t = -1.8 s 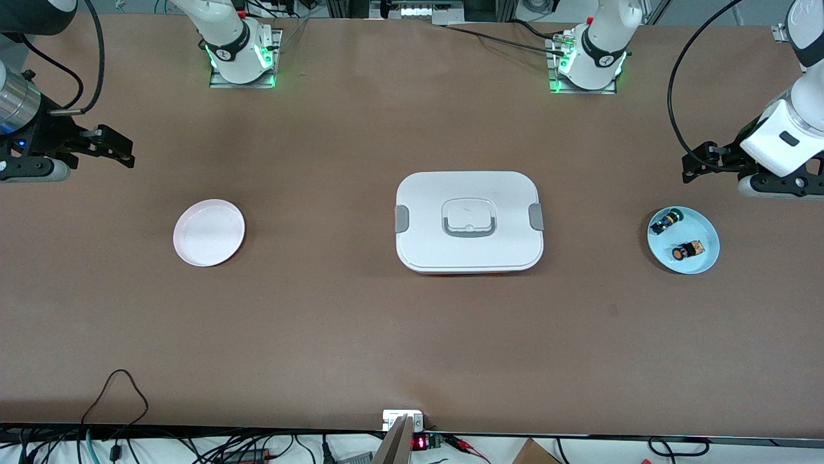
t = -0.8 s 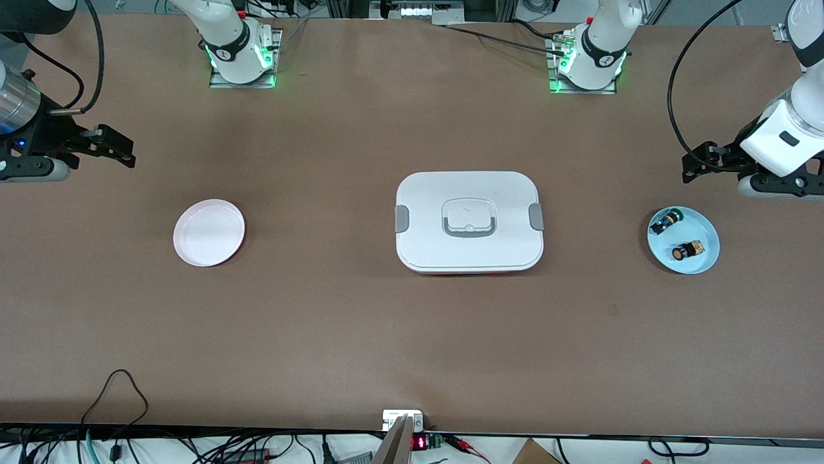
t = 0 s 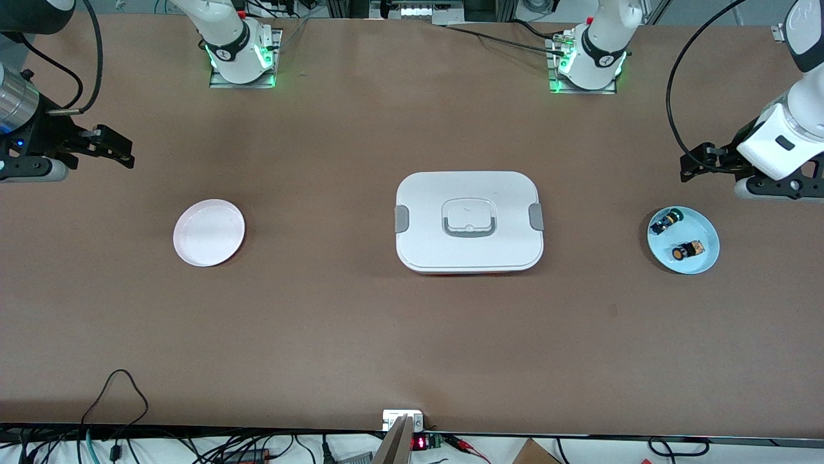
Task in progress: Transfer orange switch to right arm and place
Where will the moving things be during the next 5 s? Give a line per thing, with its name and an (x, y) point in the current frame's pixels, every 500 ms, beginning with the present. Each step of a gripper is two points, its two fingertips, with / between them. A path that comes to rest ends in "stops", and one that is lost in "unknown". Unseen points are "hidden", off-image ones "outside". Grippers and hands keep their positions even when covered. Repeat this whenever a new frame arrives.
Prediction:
robot's left gripper: (683, 178)/(733, 180) (684, 180)/(732, 180) (705, 202)/(749, 197) (716, 236)/(752, 228) (700, 256)/(733, 249) (688, 256)/(718, 249) (680, 257)/(708, 250) (676, 255)/(703, 247) (676, 253)/(697, 248) (687, 250)/(710, 247) (674, 235)/(695, 239)
robot's right gripper: (78, 164)/(130, 164) (81, 167)/(132, 166) (91, 173)/(141, 171) (116, 188)/(162, 186) (130, 205)/(175, 203) (127, 205)/(172, 202) (138, 203)/(182, 200) (182, 185)/(222, 177) (212, 182)/(239, 173) (253, 193)/(257, 191) (280, 194)/(276, 193)

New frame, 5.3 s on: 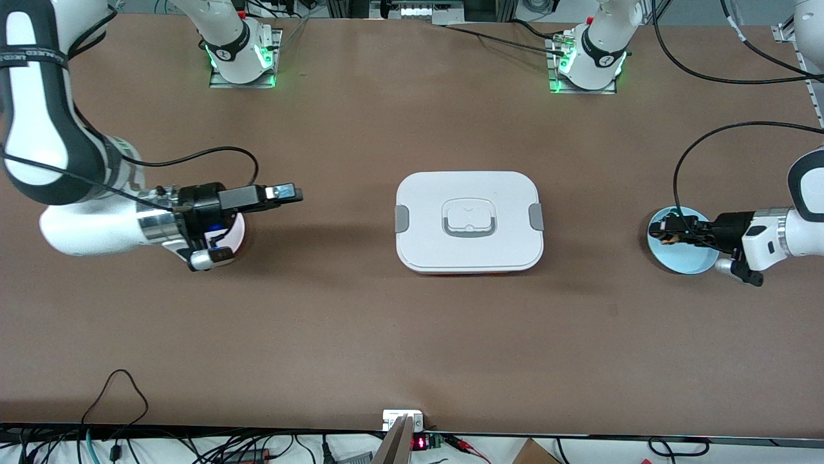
orange and black switch: (661, 232) (622, 226) (577, 213) (511, 201) (462, 195) (442, 189) (431, 187) (432, 187) (433, 187) (437, 179) (428, 183)
robot's left gripper: (652, 229)/(668, 237) (615, 214)/(618, 235) (577, 195)/(572, 226) (511, 178)/(502, 213) (448, 175)/(443, 213) (438, 170)/(432, 208) (427, 168)/(423, 206) (428, 169)/(423, 207) (429, 169)/(425, 208) (434, 160)/(426, 210) (463, 152)/(451, 203)
robot's right gripper: (303, 194)/(298, 190) (348, 198)/(342, 190) (358, 194)/(352, 187) (392, 186)/(392, 181) (422, 182)/(424, 183) (427, 192)/(425, 199) (431, 188)/(429, 193) (436, 188)/(435, 192) (438, 189)/(438, 190) (445, 182)/(446, 182) (433, 189)/(432, 189)

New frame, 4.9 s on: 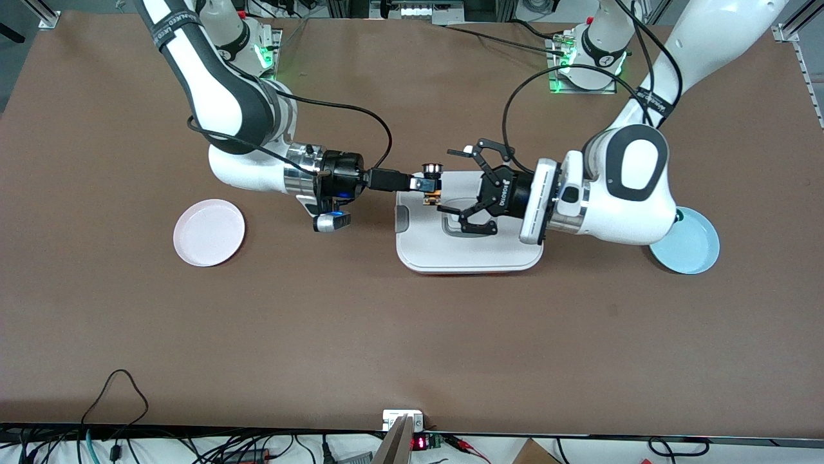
orange and black switch: (431, 184) (421, 180) (384, 163) (325, 167) (292, 170) hidden hidden hidden hidden (209, 227) (209, 227)
robot's left gripper: (448, 154)/(438, 205) (496, 141)/(482, 190) (553, 127)/(545, 174) (580, 147)/(595, 184) (618, 176)/(656, 201) (648, 191)/(698, 207) (671, 190)/(723, 194) (662, 173)/(713, 175) stops
robot's right gripper: (437, 187)/(437, 187) (426, 185)/(426, 184) (385, 167)/(389, 161) (331, 166)/(339, 154) (251, 193)/(259, 177) (210, 223)/(215, 206) (200, 238)/(201, 222) (197, 244)/(199, 229) (205, 237)/(208, 222) (191, 245)/(205, 213) (185, 234)/(213, 207)

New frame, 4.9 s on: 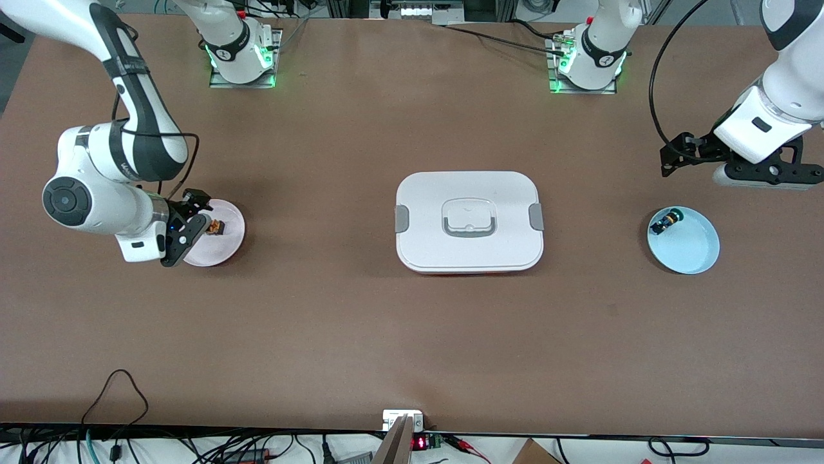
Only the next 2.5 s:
robot's right gripper: (183, 239)/(206, 210) (200, 205)/(236, 187) (164, 173)/(212, 159) (93, 166)/(145, 166) (106, 174)/(155, 173) (96, 160)/(147, 156)

